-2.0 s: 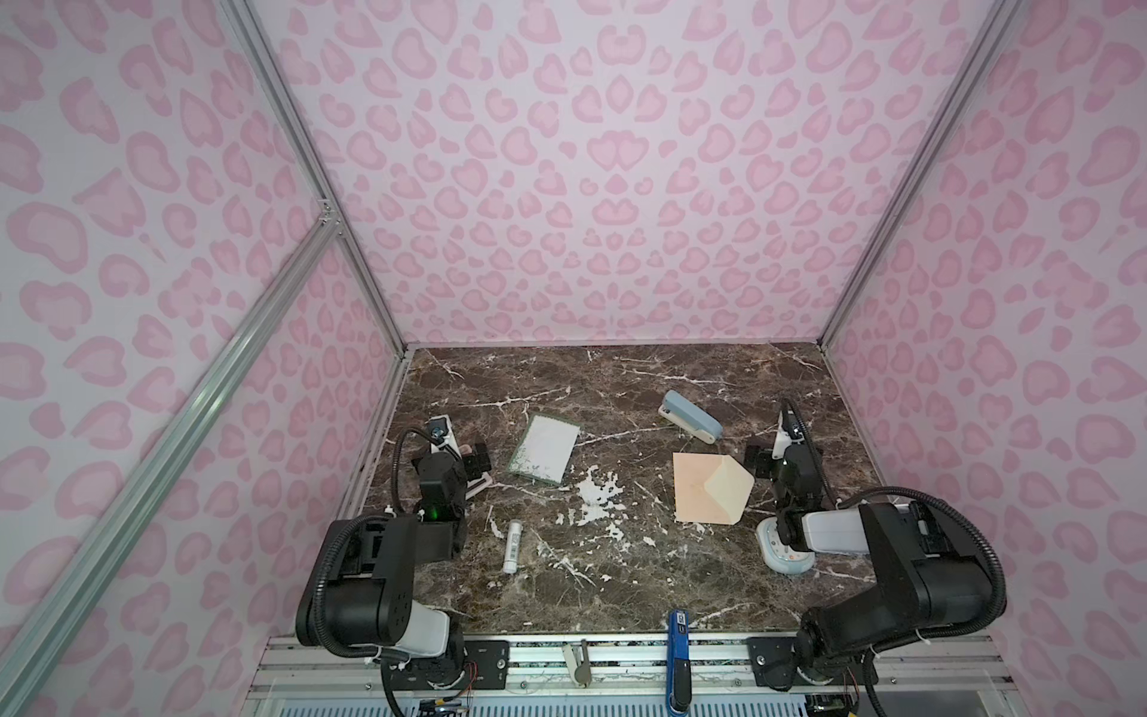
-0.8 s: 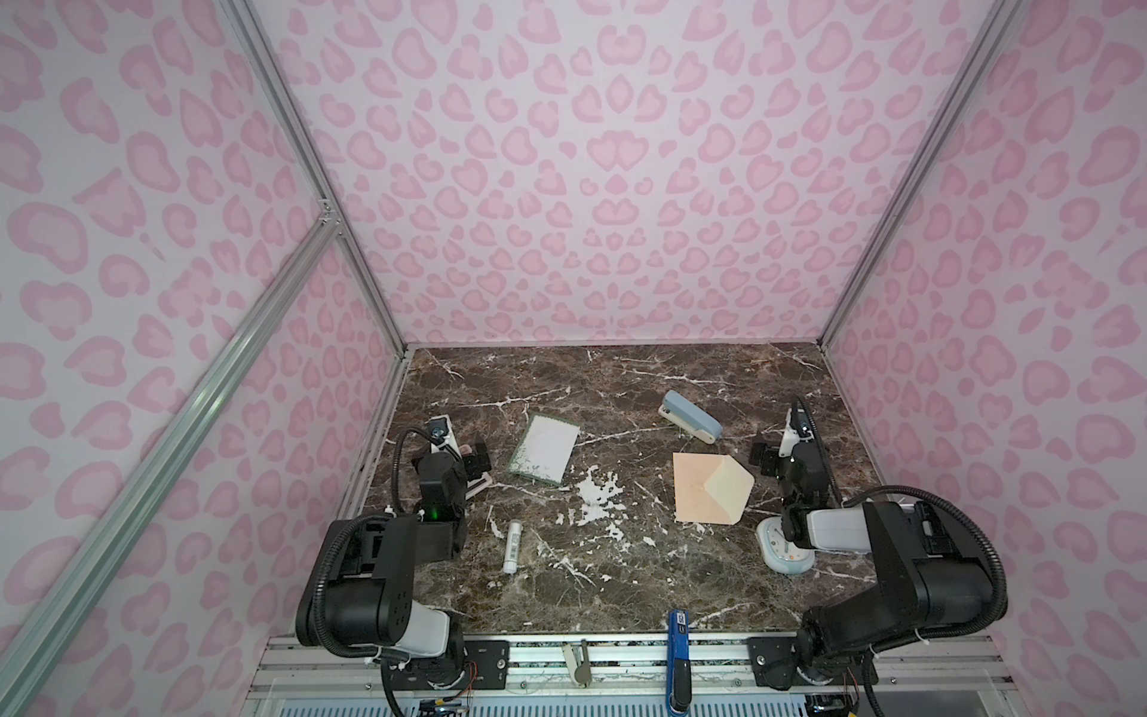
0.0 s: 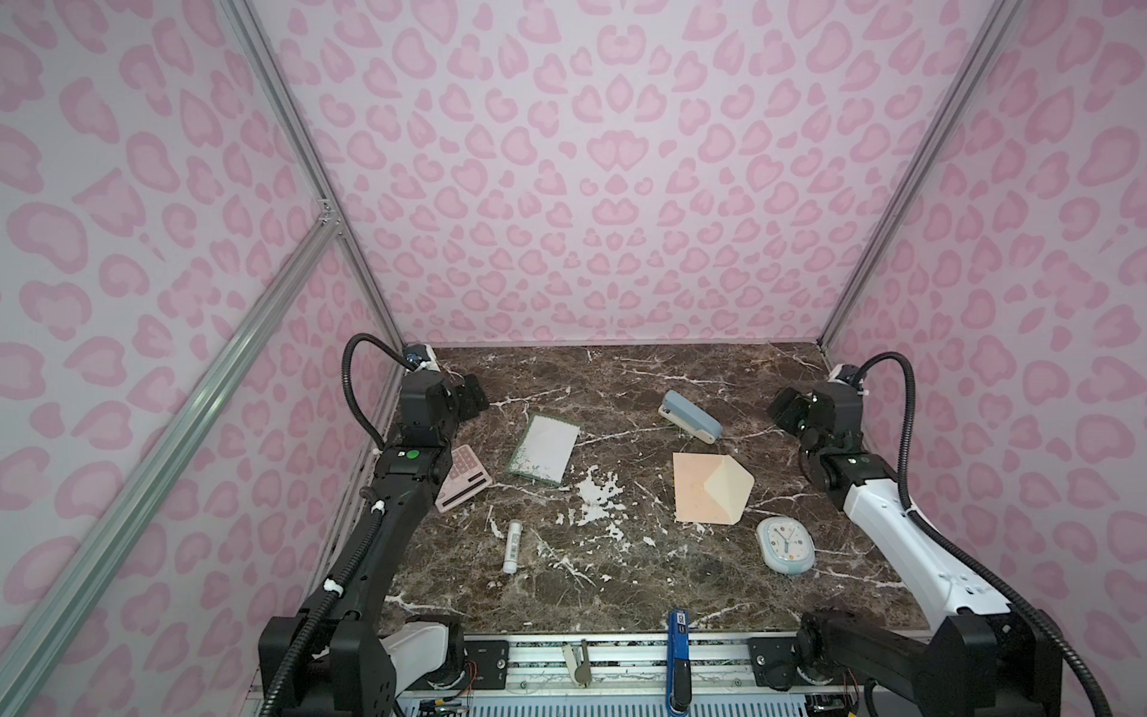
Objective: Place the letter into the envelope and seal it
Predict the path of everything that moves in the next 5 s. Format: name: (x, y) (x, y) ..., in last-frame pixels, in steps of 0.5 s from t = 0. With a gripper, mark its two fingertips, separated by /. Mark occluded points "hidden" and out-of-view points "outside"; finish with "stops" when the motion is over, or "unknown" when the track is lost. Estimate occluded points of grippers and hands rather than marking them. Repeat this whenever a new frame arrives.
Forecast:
robot's left gripper: (433, 390)/(475, 376) (492, 452)/(527, 438) (497, 459)/(529, 438) (503, 453)/(533, 434) (503, 457)/(535, 439) (506, 466)/(535, 451) (511, 465)/(537, 451) (518, 466)/(539, 454) (519, 470)/(529, 464) (522, 470)/(522, 470) (522, 453)/(523, 453)
robot's right gripper: (778, 391)/(818, 413) (646, 410)/(682, 420) (573, 419)/(597, 422) (556, 423)/(563, 425) (557, 425)/(566, 428) (564, 432)/(571, 434) (566, 433)/(571, 435) (566, 433)/(571, 435) (567, 433)/(571, 435) (568, 434)/(572, 435) (572, 413)/(588, 416)

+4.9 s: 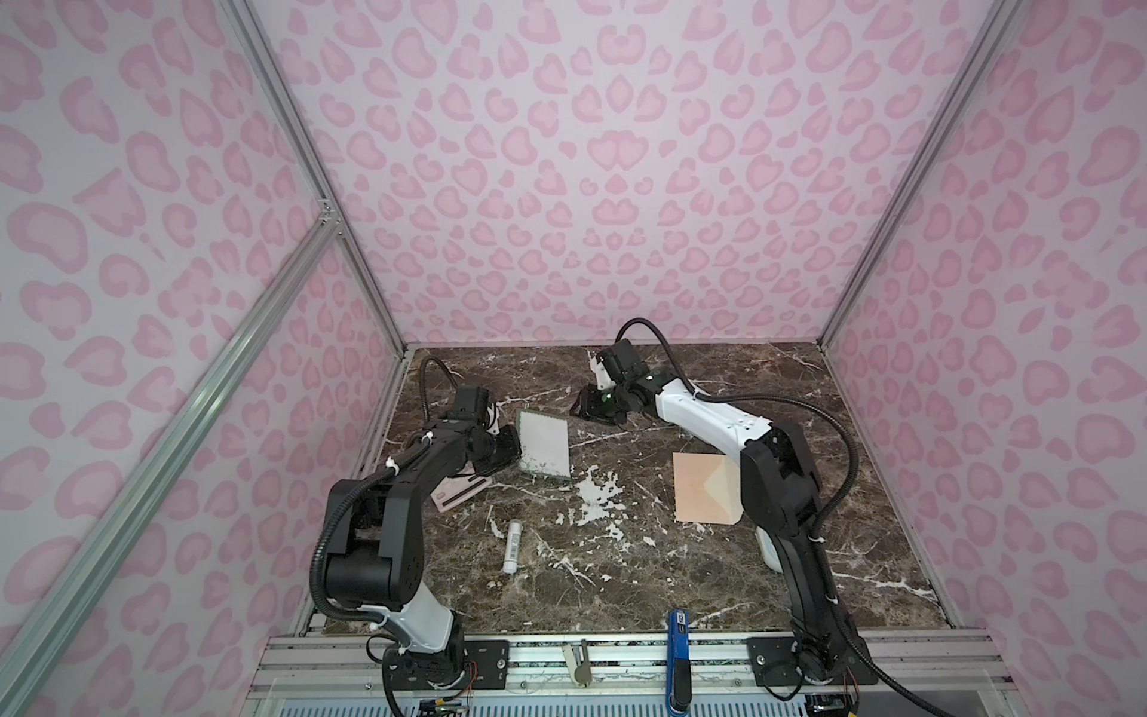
white letter with green border: (543, 443) (537, 436) (558, 427) (577, 420) (591, 412) (597, 408) (601, 408) (604, 407) (609, 407) stops
robot's left gripper: (521, 456)/(521, 456) (534, 442)/(535, 442) (553, 447)/(553, 447) (567, 434)/(568, 434) (577, 429)/(578, 429) (584, 425)/(584, 425) (583, 426)/(584, 426) (583, 427)/(583, 427) stops
robot's right gripper: (570, 414)/(585, 417) (598, 436)/(616, 439) (608, 448)/(622, 446) (616, 434)/(625, 436) (617, 427)/(621, 430) (615, 420)/(616, 424) (606, 417)/(606, 422) (622, 406)/(620, 411) (624, 409)/(621, 411) stops

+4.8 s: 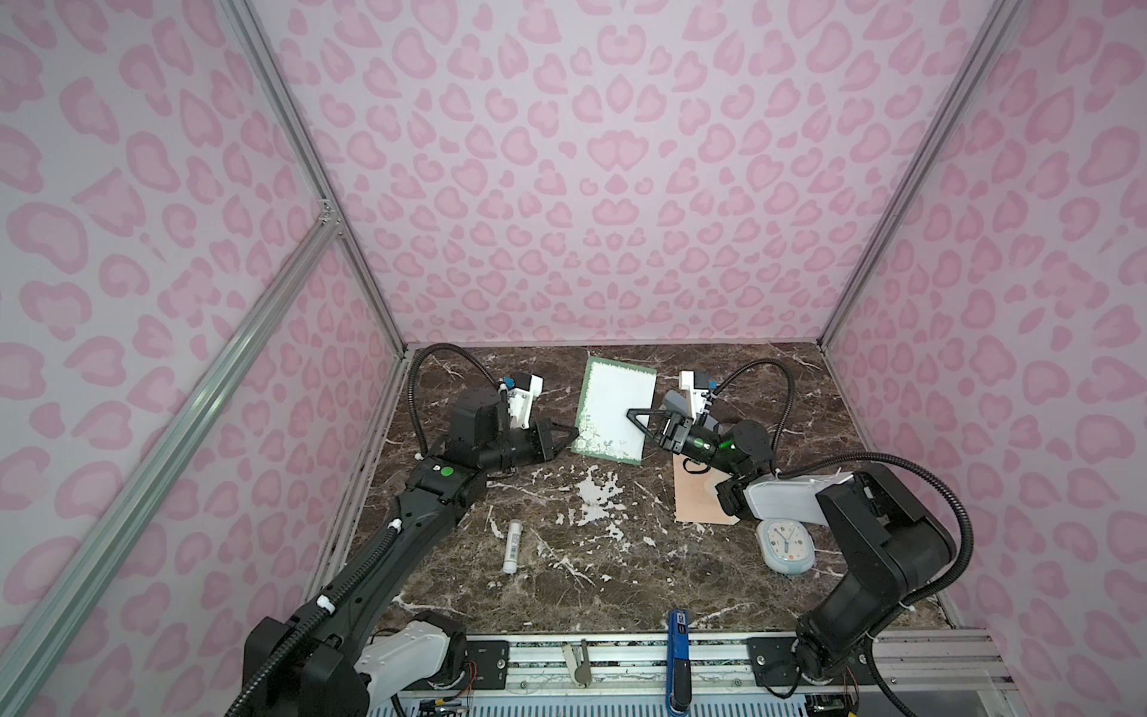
white letter with green border: (615, 410) (615, 411) (616, 416) (624, 436) (628, 457) (616, 480) (615, 489) (613, 498) (608, 506) (608, 488) (609, 463)
robot's left gripper: (578, 432)/(578, 432) (577, 434)/(577, 434) (565, 437)/(578, 435) (534, 428)/(564, 431) (530, 434)/(568, 463) (552, 440)/(582, 478) (573, 452)/(593, 484) (584, 468)/(593, 484) (591, 483)/(591, 484) (569, 453)/(570, 453) (569, 426)/(570, 426)
robot's right gripper: (629, 412)/(629, 412) (629, 414)/(629, 414) (631, 414)/(631, 414) (627, 427)/(627, 426) (634, 461)/(634, 460) (624, 485)/(624, 484) (619, 495)/(619, 495) (621, 496)/(621, 495) (624, 498)/(625, 490) (642, 478)/(657, 447) (661, 433)/(680, 426)

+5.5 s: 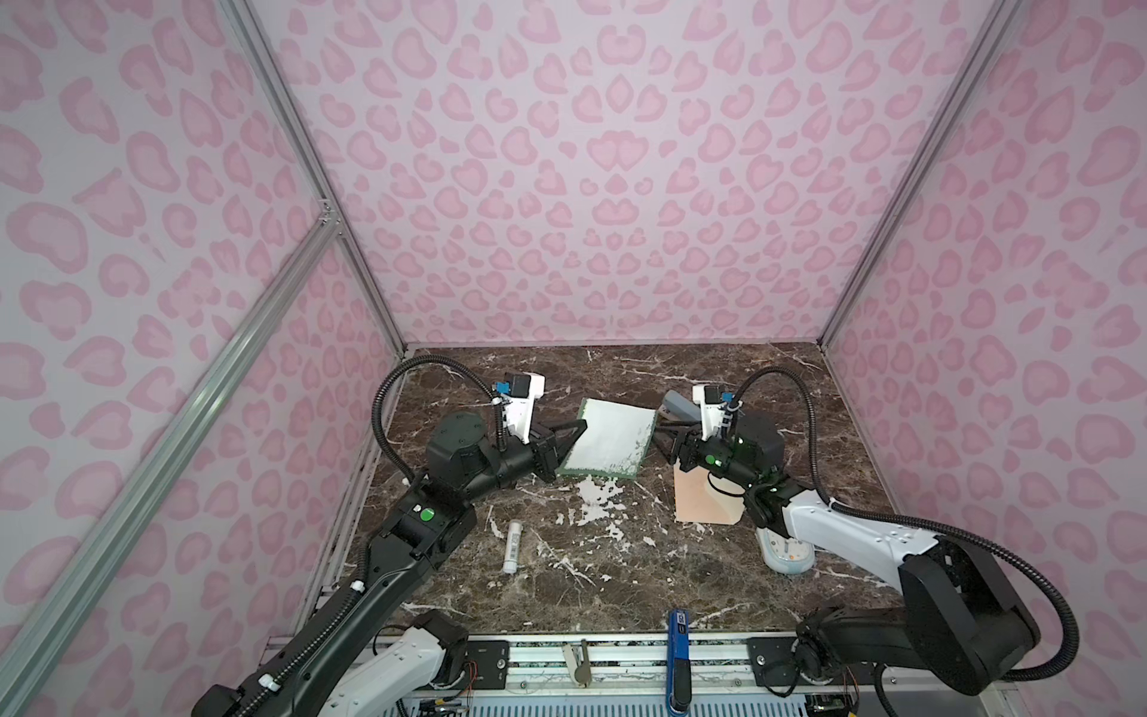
robot's right gripper: (646, 429)/(660, 425) (644, 433)/(654, 422) (634, 446)/(643, 434) (630, 446)/(638, 433) (625, 443)/(632, 430) (620, 442)/(627, 429) (617, 438)/(622, 426) (613, 438)/(615, 427) stops

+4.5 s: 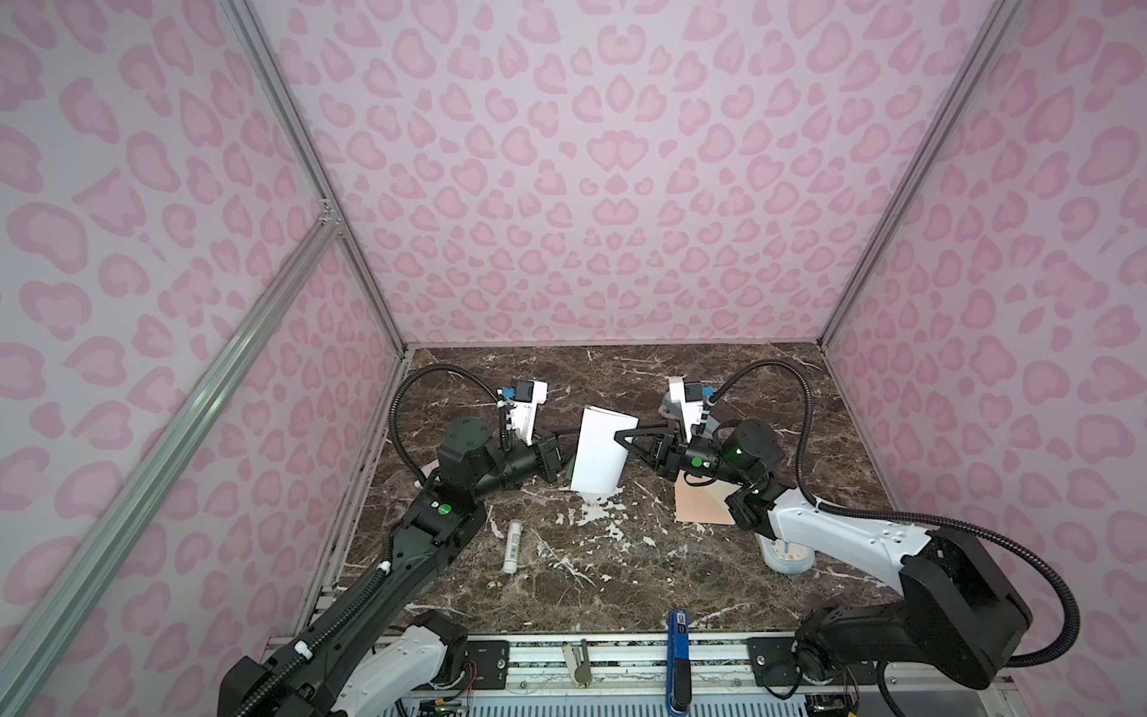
white letter with green border: (604, 450) (601, 451) (602, 450) (605, 448) (608, 446) (610, 468) (612, 491) (615, 513) (612, 512) (605, 509) (601, 509)
robot's left gripper: (590, 431)/(590, 431) (589, 431)/(589, 432) (587, 432)/(588, 432) (576, 430)/(585, 434) (534, 432)/(565, 445) (555, 450)/(586, 482) (583, 461)/(606, 501) (601, 481)/(609, 499) (607, 496)/(608, 500) (593, 494)/(593, 495) (593, 497)/(593, 498)
robot's right gripper: (616, 435)/(616, 431) (617, 434)/(617, 433) (617, 435)/(617, 434) (616, 435)/(616, 435) (621, 432)/(621, 432) (615, 468)/(616, 467) (613, 491)/(614, 490) (613, 502)/(613, 501) stops

